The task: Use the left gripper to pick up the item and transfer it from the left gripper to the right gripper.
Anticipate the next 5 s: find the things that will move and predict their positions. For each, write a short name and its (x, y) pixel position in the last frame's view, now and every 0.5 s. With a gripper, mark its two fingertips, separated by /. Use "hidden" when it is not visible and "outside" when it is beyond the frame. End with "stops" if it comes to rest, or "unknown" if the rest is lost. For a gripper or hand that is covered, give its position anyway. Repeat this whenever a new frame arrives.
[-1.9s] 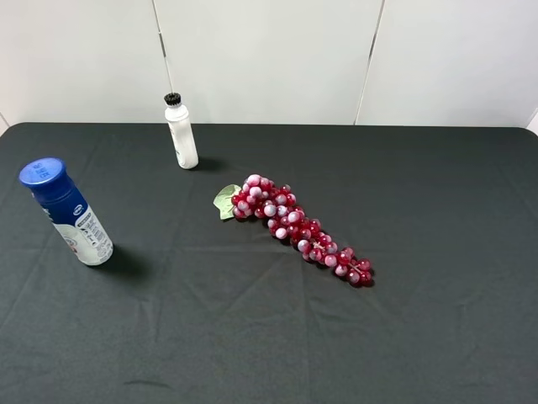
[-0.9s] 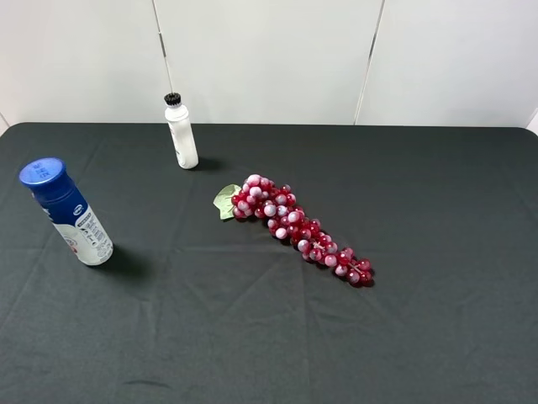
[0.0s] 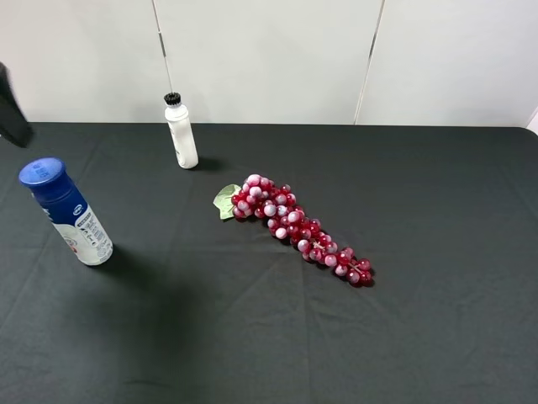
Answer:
blue and white bottle: (69, 214) (69, 214) (69, 214) (69, 213) (72, 204) (85, 146) (171, 140) (267, 151) (312, 131) (315, 141) (315, 137)
left gripper: (28, 142)/(0, 147) (85, 187)/(12, 183) (96, 205)/(31, 201) (95, 211)/(46, 209) (91, 199)/(49, 199) (100, 135)/(55, 137) (184, 124)/(143, 134) (278, 132)/(242, 147) (319, 101)/(283, 129) (323, 111)/(283, 138) (324, 108)/(285, 136)
right gripper: outside outside outside outside outside outside outside outside (487, 178)/(536, 128) (382, 189)/(438, 134) (356, 184)/(404, 133)

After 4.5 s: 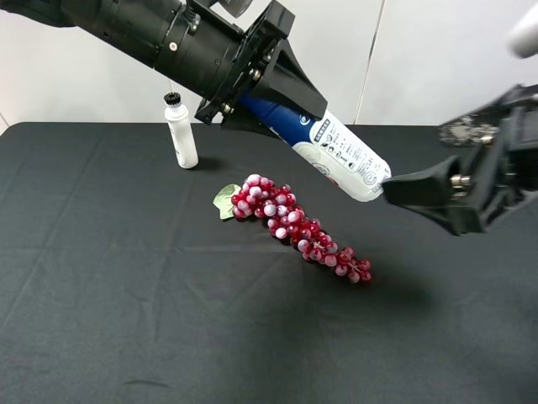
blue and white bottle: (315, 141) (315, 137) (315, 134) (318, 130) (324, 124) (329, 118) (329, 118) (329, 118) (330, 118) (337, 122) (380, 144)
left gripper: (323, 111)/(282, 138) (324, 108)/(284, 136) (325, 106)/(286, 133) (328, 103)/(289, 130) (335, 83)/(286, 120) (273, 48)/(253, 67) (157, 38)/(210, 0) outside outside outside outside
right gripper: (383, 189)/(440, 134) (357, 184)/(406, 133) (331, 180)/(372, 133) (319, 175)/(354, 133) (323, 173)/(355, 135) (324, 172)/(355, 136) (324, 172)/(355, 136) (324, 172)/(355, 136) (323, 171)/(355, 136) (328, 171)/(361, 140) (363, 182)/(399, 158)

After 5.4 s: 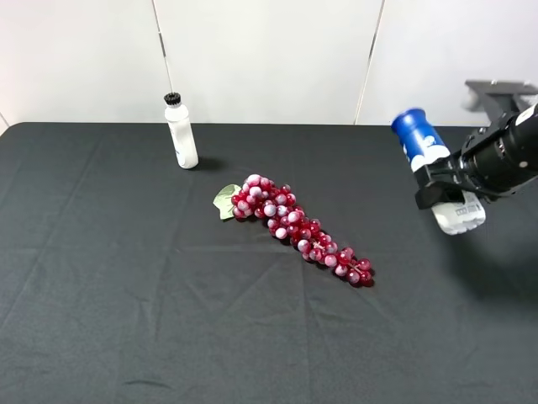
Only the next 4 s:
blue and white bottle: (438, 171) (418, 192) (410, 208) (406, 212) stops
right gripper: (418, 200)/(454, 179) (403, 219)/(437, 203) (398, 233)/(434, 217) (396, 221)/(454, 210) (444, 190)/(504, 177) outside outside outside outside

